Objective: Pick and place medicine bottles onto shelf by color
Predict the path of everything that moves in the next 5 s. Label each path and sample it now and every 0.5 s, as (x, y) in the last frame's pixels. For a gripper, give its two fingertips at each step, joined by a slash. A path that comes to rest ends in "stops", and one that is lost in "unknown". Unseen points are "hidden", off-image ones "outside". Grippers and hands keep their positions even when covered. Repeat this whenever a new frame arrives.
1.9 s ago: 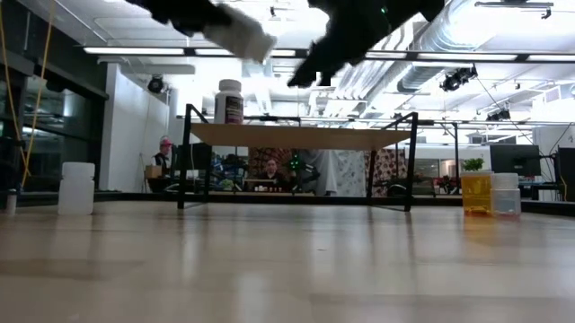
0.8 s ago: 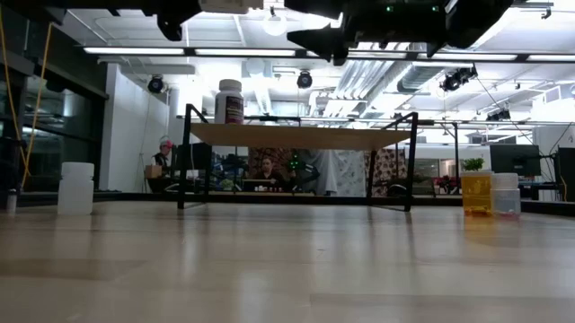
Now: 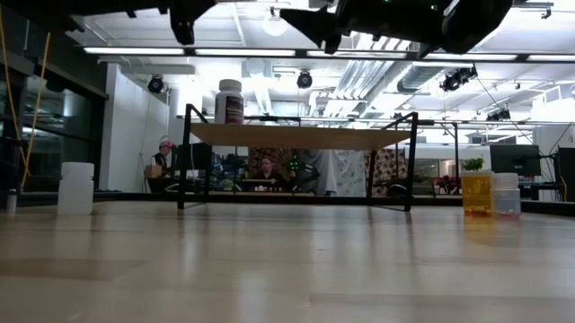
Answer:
white bottle with grey text label: hidden hidden hidden hidden (249, 39) (242, 72) (233, 99) (229, 104) stops
robot's left gripper: outside outside outside outside outside (183, 5)/outside stops
robot's right gripper: outside/(279, 10) outside outside outside outside (228, 77)/(237, 79) (219, 101)/(227, 104) (219, 99)/(224, 102) (218, 100)/(222, 102) (216, 104)/(220, 107) (213, 97)/(221, 103)

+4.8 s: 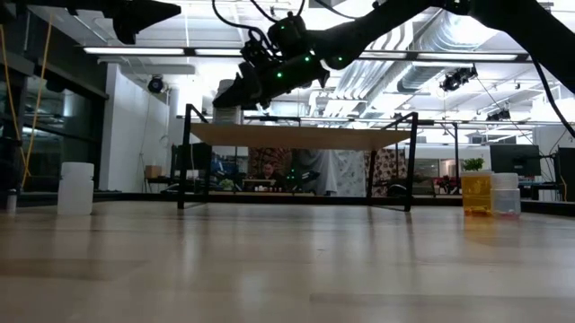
robot's left gripper: (181, 8)/outside (181, 8)/outside (180, 5)/outside (180, 3)/outside (183, 11)/outside (187, 43)/(191, 26) (144, 107)/(140, 95) (119, 129)/(105, 123) (93, 148)/(73, 146) (93, 168)/(65, 174) (94, 178)/(68, 186)
robot's right gripper: (215, 103)/(221, 107) (225, 90)/(232, 97) (276, 82)/(277, 90) outside/(330, 19) outside/(335, 1) outside/(334, 4) outside/(334, 8) stops

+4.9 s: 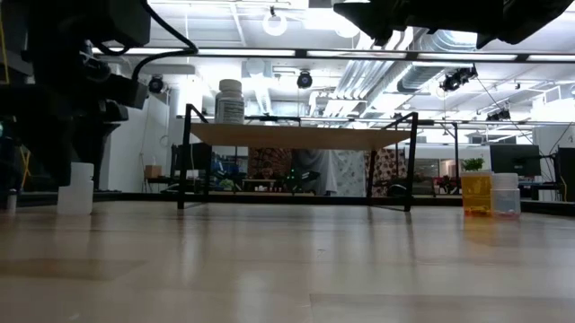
white bottle with dark red label: (229, 103) (229, 103) (229, 103) (229, 103) (229, 103) (229, 103) (229, 103) (229, 103) (230, 103) (239, 102) (241, 104)
small plain white bottle: (76, 188) (77, 188) (81, 174) (199, 65) (261, 72) (259, 98) (250, 104) (249, 109) (251, 109) (261, 105) (266, 111)
robot's left gripper: (95, 177)/(67, 186) (90, 179)/(74, 184) (88, 176)/(73, 179) (202, 51)/(196, 46) (267, 64)/(270, 64) (258, 96)/(261, 97) (246, 99)/(249, 100) (247, 107)/(254, 105) (248, 107)/(255, 104) (260, 101)/(264, 99) (266, 106)/(267, 105)

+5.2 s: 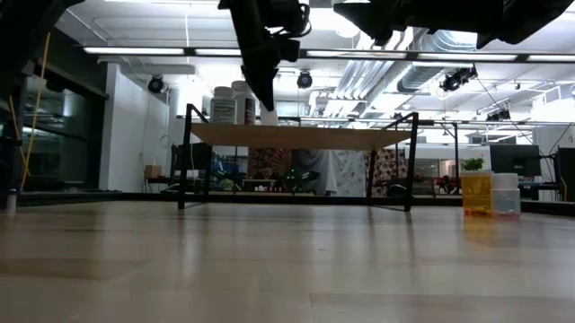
small plain white bottle: (269, 113) (267, 114) (266, 114) (264, 115) (263, 116) (263, 116) (263, 116) (263, 116) (260, 117) (256, 119) (255, 119)
robot's left gripper: (269, 112)/(269, 112) (267, 115)/(267, 115) (269, 113)/(271, 114) (267, 112)/(269, 114) (269, 99)/(270, 102) (281, 55)/(288, 48) (280, 99)/(280, 99) (271, 111)/(271, 111) (267, 112)/(267, 112) (261, 116)/(261, 116) (251, 79)/(251, 79)
robot's right gripper: outside/(333, 9) outside/(333, 10) outside/(333, 10) outside/(333, 10) outside/(333, 10) outside/(334, 12) outside/(335, 2) stops

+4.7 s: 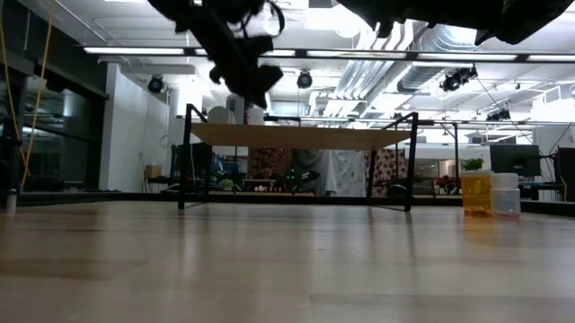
white bottle with grey text label: (221, 118) (221, 118) (221, 118) (221, 118) (229, 114) (234, 111) (234, 111) (234, 111) (234, 111) (234, 109) (234, 107)
robot's left gripper: (265, 108)/(265, 108) (234, 79)/(234, 79) (227, 104)/(227, 104) (218, 109)/(218, 109) (229, 103)/(229, 103) (244, 73)/(244, 73) (238, 70)/(239, 71) (237, 72)/(225, 96) (228, 94)/(221, 129) (239, 91)/(233, 125) (239, 96)/(234, 122)

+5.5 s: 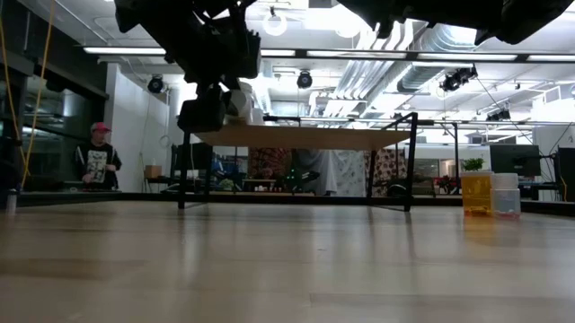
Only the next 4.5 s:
white bottle with grey text label: (234, 104) (237, 70) (241, 35) (234, 54) (228, 94) (227, 103) (227, 107) stops
robot's left gripper: (240, 94)/(237, 111) (231, 55)/(232, 71) outside (231, 45)/(235, 41) (229, 85)/(234, 81) (226, 92)/(232, 90) (222, 100)/(229, 98) (228, 100)/(237, 98) (229, 85)/(241, 83) (250, 14)/outside

